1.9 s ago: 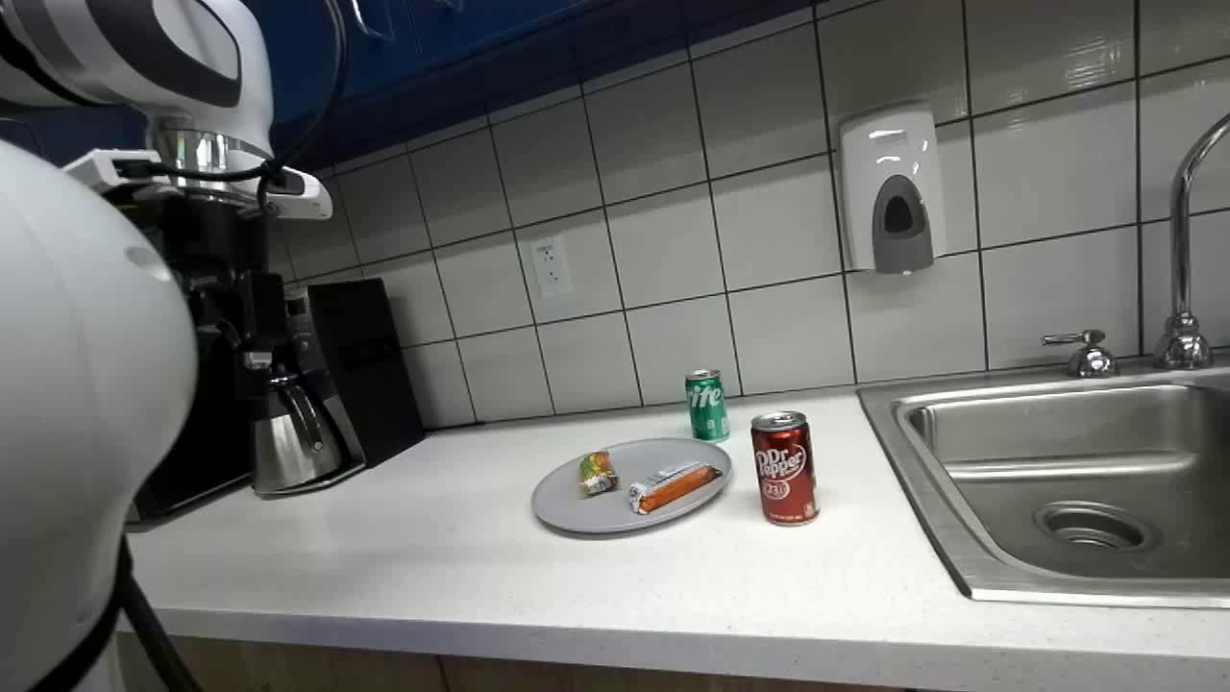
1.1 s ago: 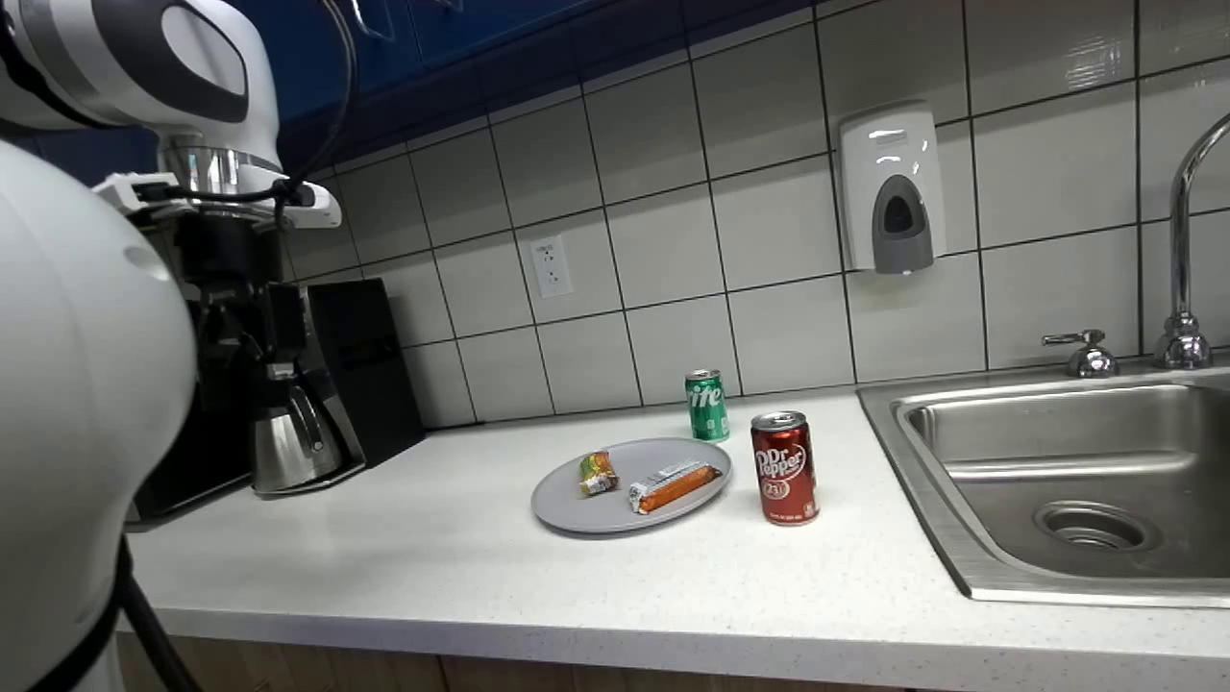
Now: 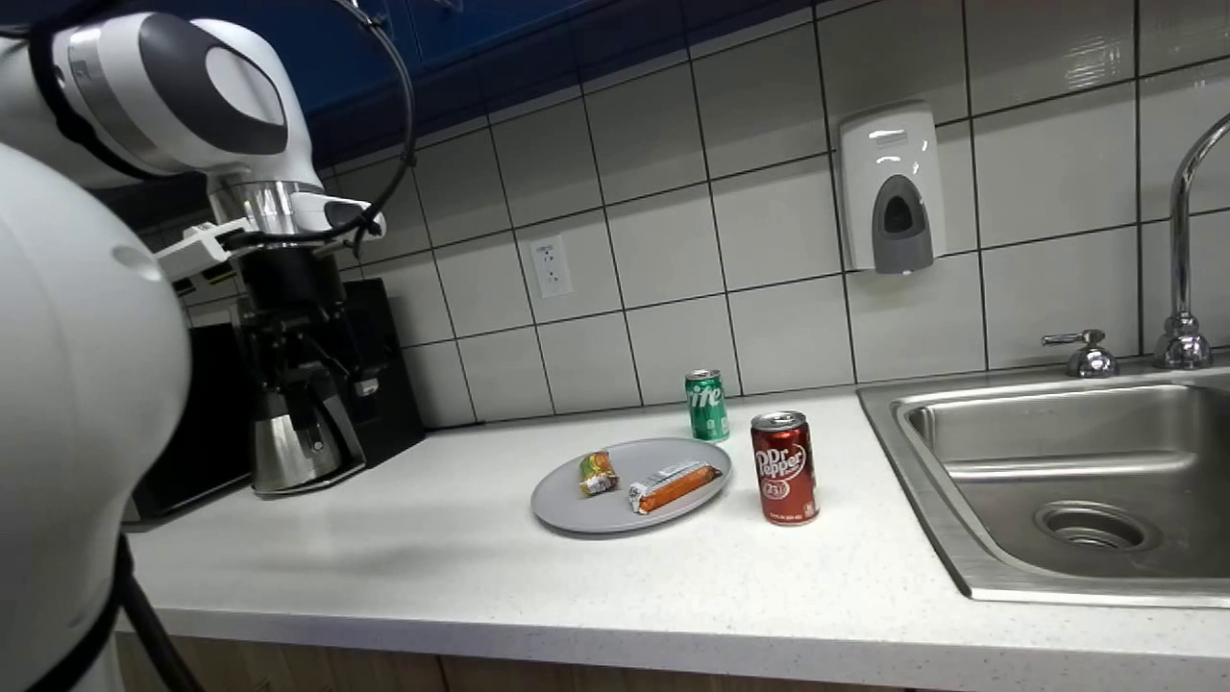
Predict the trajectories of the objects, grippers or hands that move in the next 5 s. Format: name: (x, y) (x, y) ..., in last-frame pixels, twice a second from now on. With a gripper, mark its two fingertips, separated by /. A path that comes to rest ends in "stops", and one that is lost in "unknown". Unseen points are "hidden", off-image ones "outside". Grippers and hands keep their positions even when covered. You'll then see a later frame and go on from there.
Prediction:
gripper: (370, 417)/(308, 425) (419, 409)/(358, 417) (490, 401)/(423, 408) (546, 408)/(470, 414) (595, 416)/(521, 430) (616, 425)/(546, 442) (612, 432)/(546, 449) (613, 445)/(549, 462) (621, 462)/(558, 479) (626, 467)/(564, 483) (619, 472)/(578, 483)

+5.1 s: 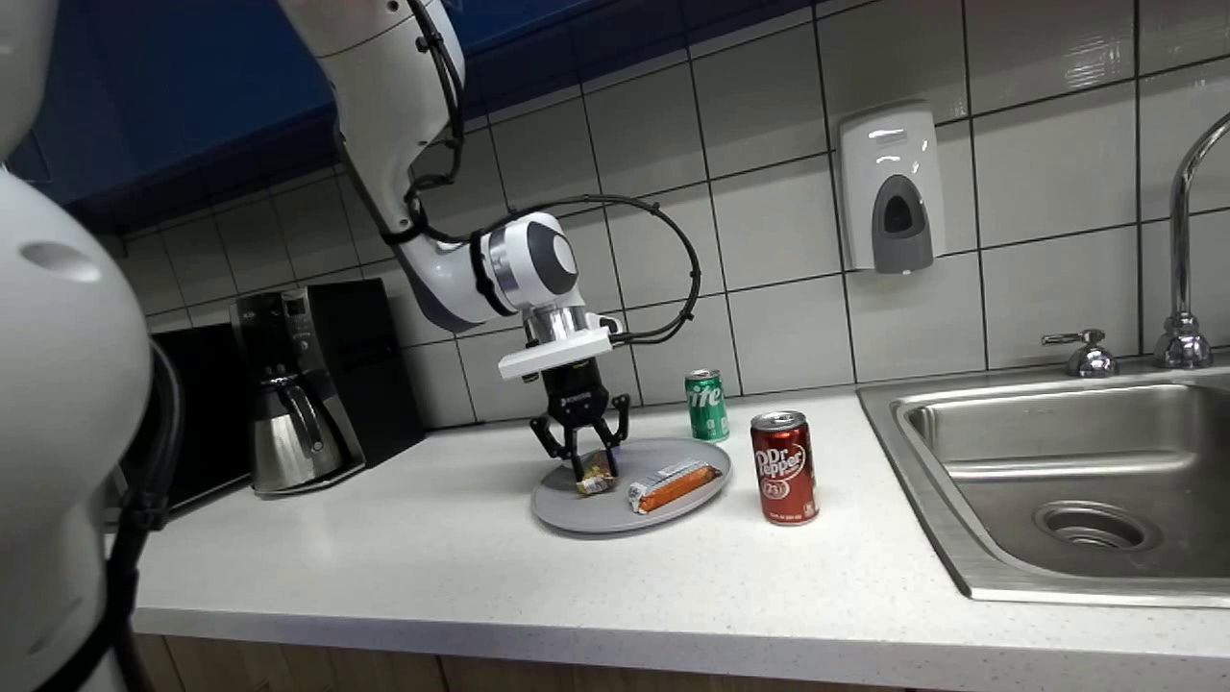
small green and yellow snack packet: (596, 473) (588, 465) (566, 451) (534, 446) (516, 445) (511, 454) stops
gripper: (614, 475)/(583, 483) (607, 470)/(579, 477) (582, 452)/(555, 460) (549, 445)/(523, 453) (530, 446)/(505, 453) (523, 453)/(499, 461) (532, 453)/(498, 463) (539, 437)/(489, 452) (543, 428)/(492, 441) (545, 426)/(492, 437) (561, 436)/(505, 442)

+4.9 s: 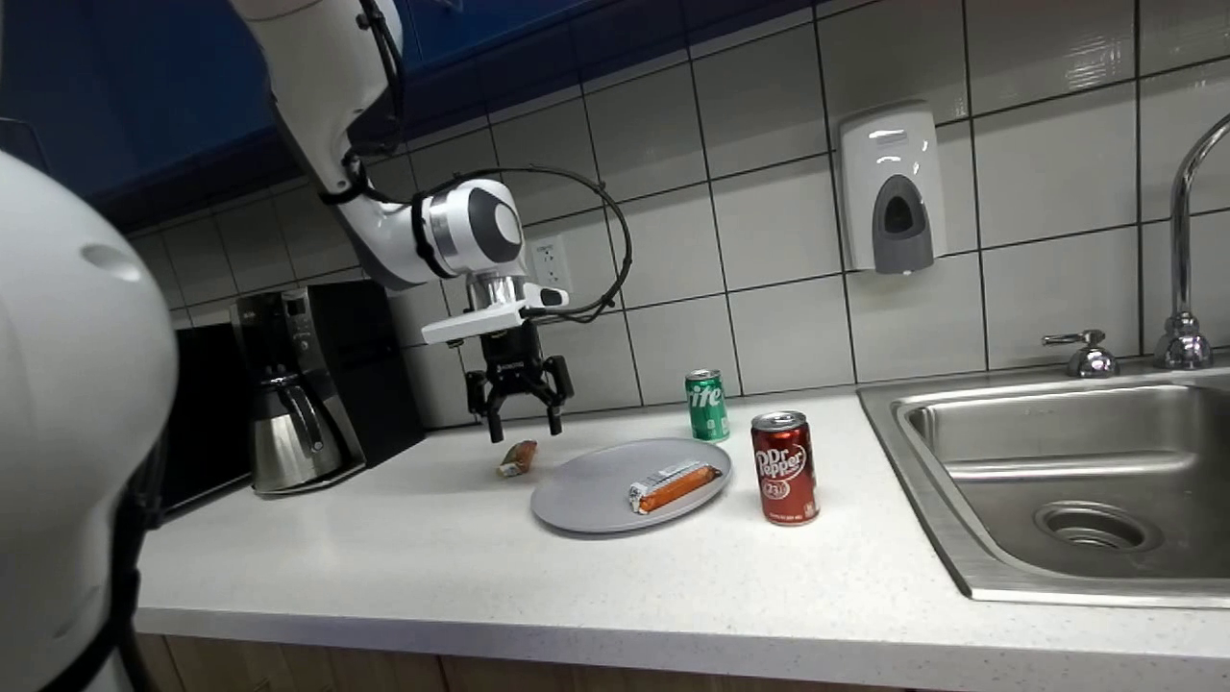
orange and silver snack bar: (675, 486) (675, 486) (675, 486) (675, 486) (675, 486) (675, 486) (675, 486) (675, 486) (673, 484) (668, 476) (649, 462)
gripper: (555, 433)/(499, 441) (582, 443)/(525, 445) (607, 451)/(553, 448) (638, 457)/(588, 448) (660, 457)/(614, 444) (673, 474)/(629, 458) (676, 490)/(636, 469) (678, 496)/(640, 474) (671, 496)/(653, 485) (670, 487)/(652, 476) (648, 470)/(630, 461)

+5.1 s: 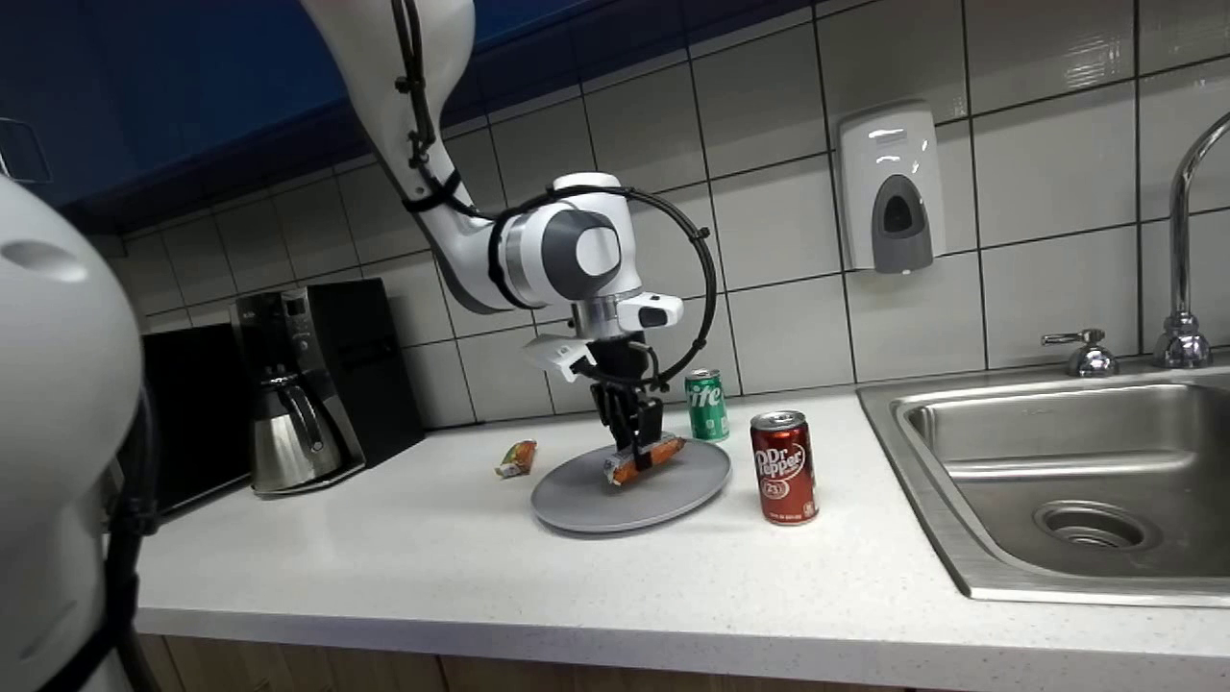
orange and silver snack bar: (646, 459) (610, 443) (575, 434) (546, 443) (535, 454) (532, 468) (530, 479) stops
gripper: (644, 468)/(626, 459) (609, 450)/(592, 443) (578, 444)/(561, 438) (549, 449)/(532, 445) (538, 457)/(520, 453) (533, 473)/(513, 473) (534, 480)/(513, 482) (542, 472)/(503, 476) (546, 452)/(501, 457) (570, 431)/(525, 435) (607, 424)/(561, 427)

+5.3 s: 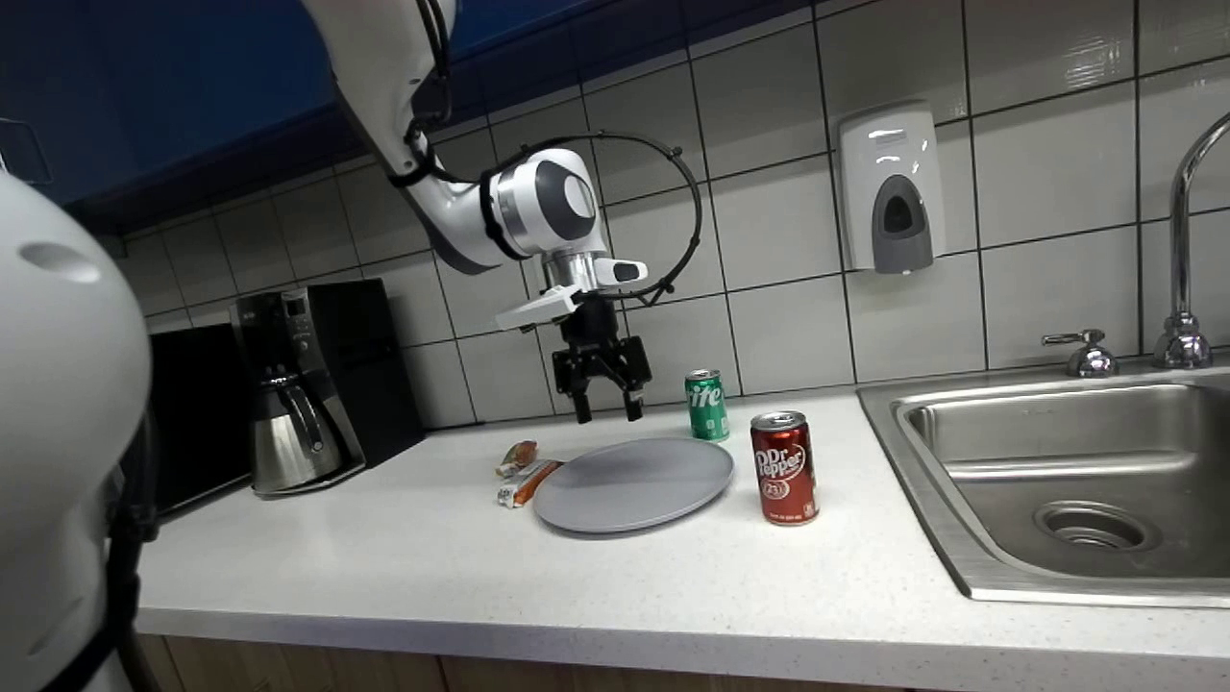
gripper: (636, 419)/(586, 422) (656, 418)/(604, 422) (658, 419)/(607, 422) (672, 411)/(625, 412) (693, 410)/(646, 410) (711, 403)/(664, 404) (726, 396)/(680, 397) (727, 400)/(681, 402) (731, 395)/(686, 397) stops

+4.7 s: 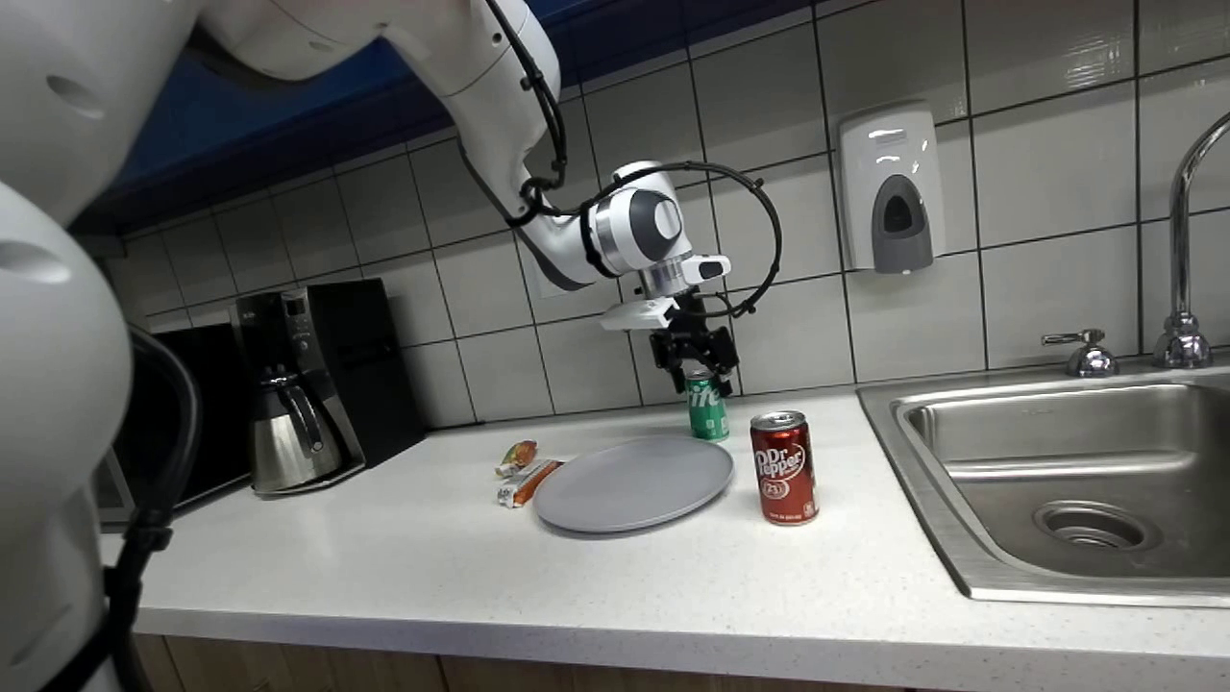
green Sprite can: (707, 406) (707, 406) (706, 405) (696, 401) (673, 394) (642, 401) (615, 417) (607, 422) (605, 420) (610, 419) (625, 413)
gray round plate: (634, 484) (634, 484) (634, 484) (634, 484) (634, 484) (634, 484) (638, 477) (664, 456) (670, 462) stops
gripper: (726, 395)/(684, 393) (725, 402)/(695, 400) (724, 401)/(696, 399) (714, 395)/(686, 393) (691, 388)/(663, 386) (659, 393)/(630, 392) (633, 407)/(604, 409) (622, 412)/(592, 414) (621, 407)/(591, 409) (626, 408)/(596, 408) (641, 403)/(611, 403)

